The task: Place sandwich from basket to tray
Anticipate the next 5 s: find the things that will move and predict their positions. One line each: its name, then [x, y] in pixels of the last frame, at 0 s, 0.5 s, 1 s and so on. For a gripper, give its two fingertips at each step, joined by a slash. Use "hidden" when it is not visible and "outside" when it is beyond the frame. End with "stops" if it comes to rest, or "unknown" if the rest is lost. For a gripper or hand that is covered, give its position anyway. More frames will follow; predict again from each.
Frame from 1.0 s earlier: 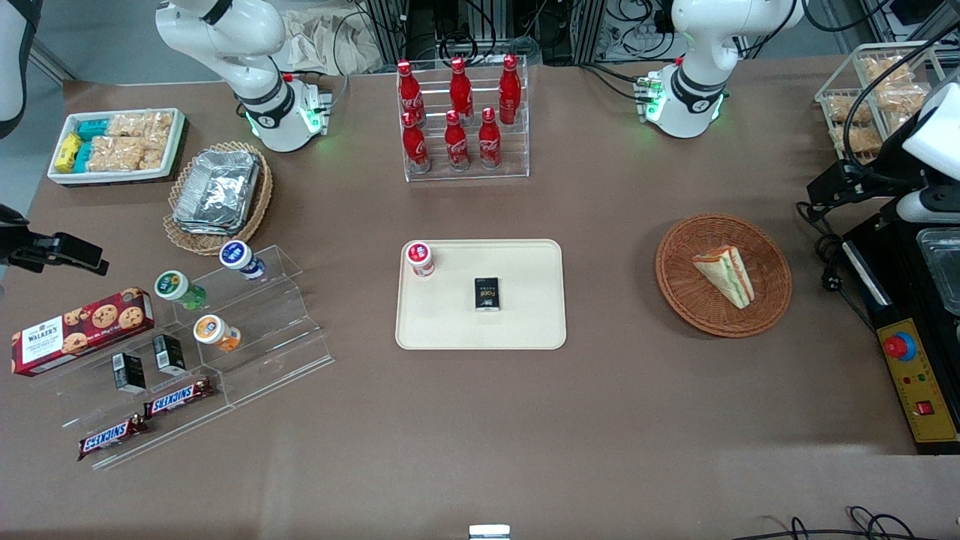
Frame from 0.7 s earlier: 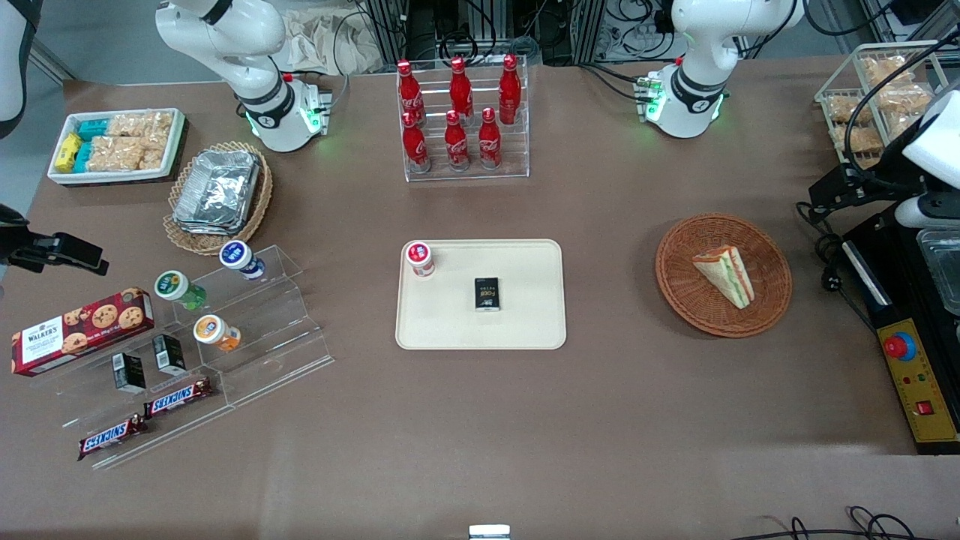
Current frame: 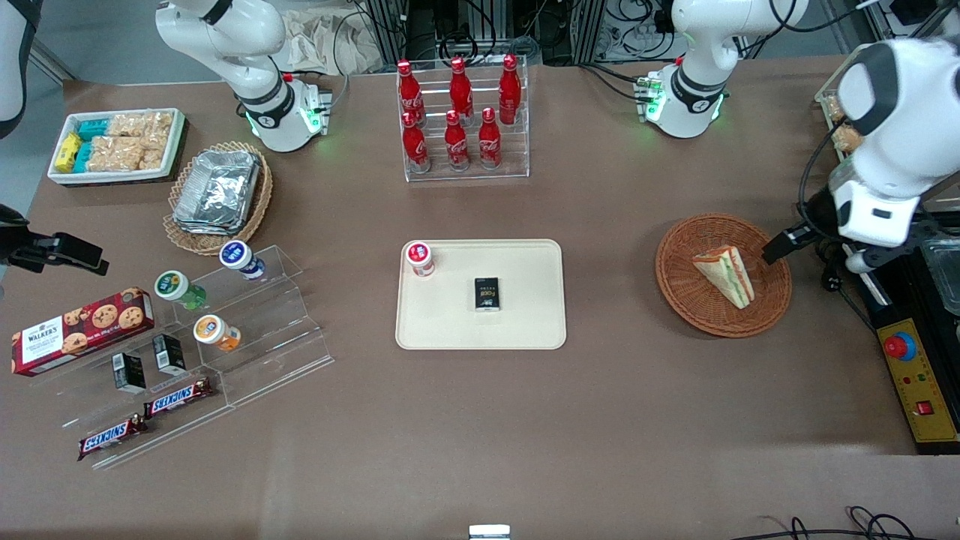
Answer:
wrapped triangular sandwich: [727, 274] [727, 274] [728, 274] [732, 270] [737, 265] [703, 259] [590, 272] [534, 292] [538, 298] stops
gripper: [765, 261]/[804, 240] [733, 271]/[760, 246] [720, 281]/[744, 256] [715, 278]/[730, 263] [724, 269]/[731, 263] [710, 242]/[719, 237] [559, 245]/[569, 244] [522, 278]/[530, 278] [528, 286]/[544, 286] [518, 294]/[558, 289] [580, 284]/[631, 274]

